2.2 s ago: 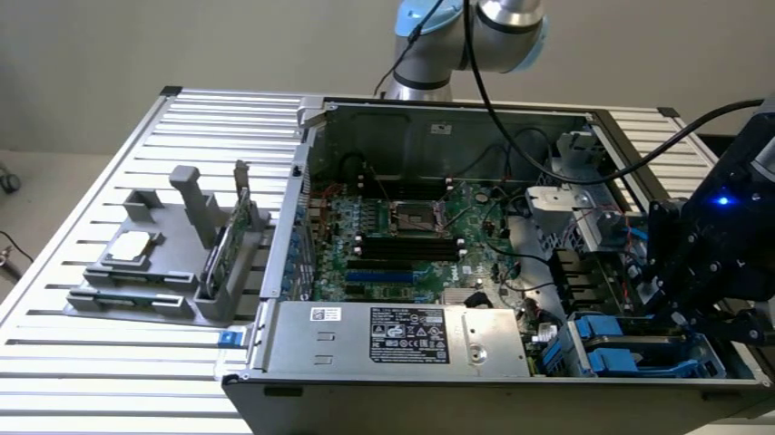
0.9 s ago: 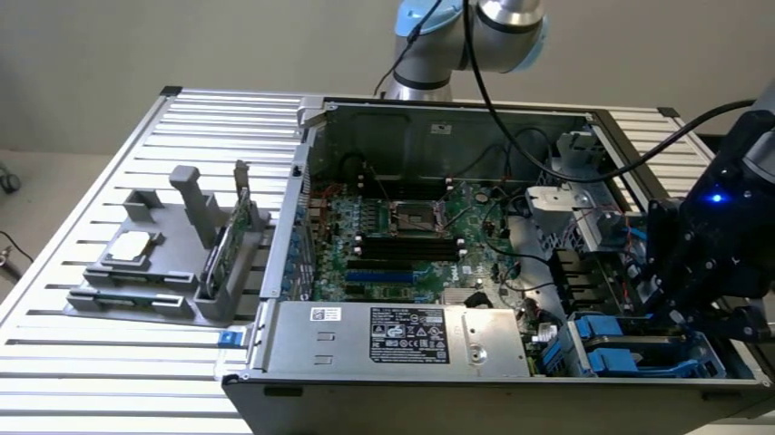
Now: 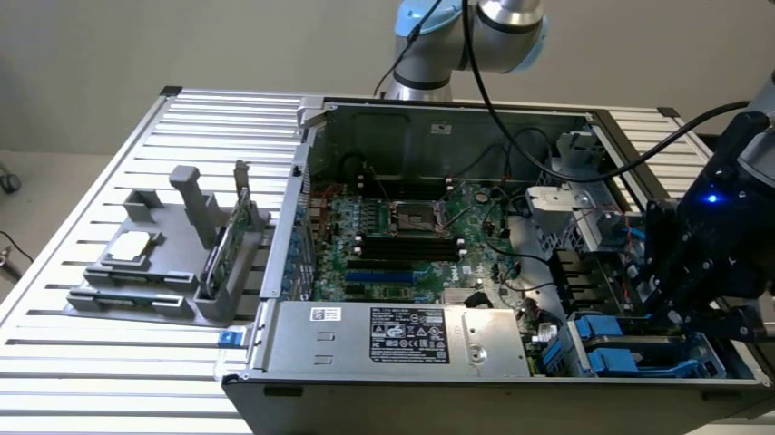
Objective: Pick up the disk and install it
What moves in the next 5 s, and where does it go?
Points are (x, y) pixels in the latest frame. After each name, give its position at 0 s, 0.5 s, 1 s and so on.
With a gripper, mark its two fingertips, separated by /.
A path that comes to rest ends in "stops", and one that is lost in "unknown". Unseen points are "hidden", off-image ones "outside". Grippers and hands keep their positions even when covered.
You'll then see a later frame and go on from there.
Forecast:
gripper: (665, 326)/(660, 318) (665, 327)/(660, 319) (664, 328)/(659, 320) (663, 329)/(658, 321) (663, 329)/(658, 321) (664, 330)/(657, 319) (675, 331)/(661, 307) (687, 321)/(672, 297) (701, 308)/(684, 284) (703, 302)/(686, 277) (692, 295)/(676, 271)

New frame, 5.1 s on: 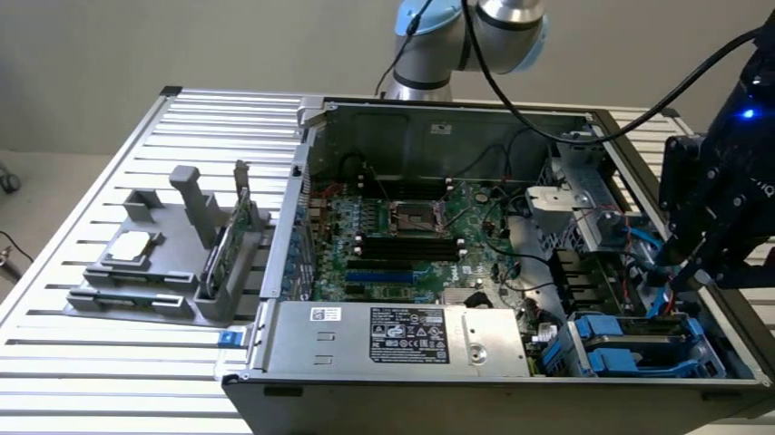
gripper: (690, 293)/(674, 269) (680, 284)/(664, 262) (669, 280)/(654, 259) (667, 283)/(652, 261) (667, 287)/(652, 266) (665, 288)/(650, 267) (665, 291)/(649, 270) (664, 291)/(649, 271) (665, 291)/(649, 271) (664, 290)/(649, 271) (659, 283)/(654, 277)

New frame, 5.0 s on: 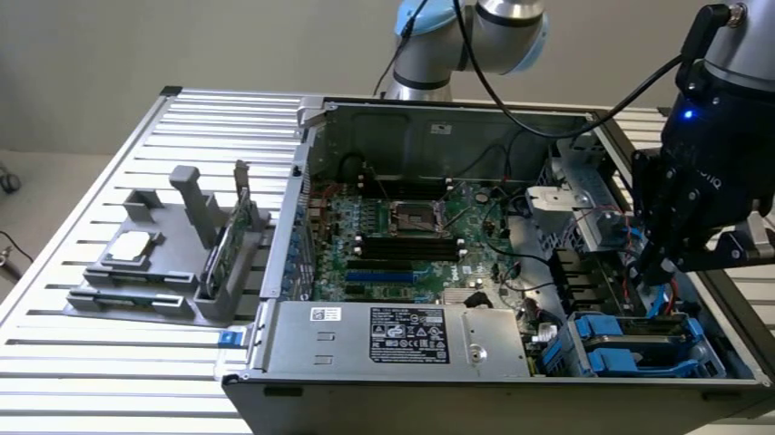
gripper: (659, 283)/(654, 277) (658, 283)/(653, 277) (654, 284)/(650, 278) (652, 292)/(648, 286) (650, 303)/(645, 297) (649, 314)/(645, 307) (650, 320)/(645, 313) stops

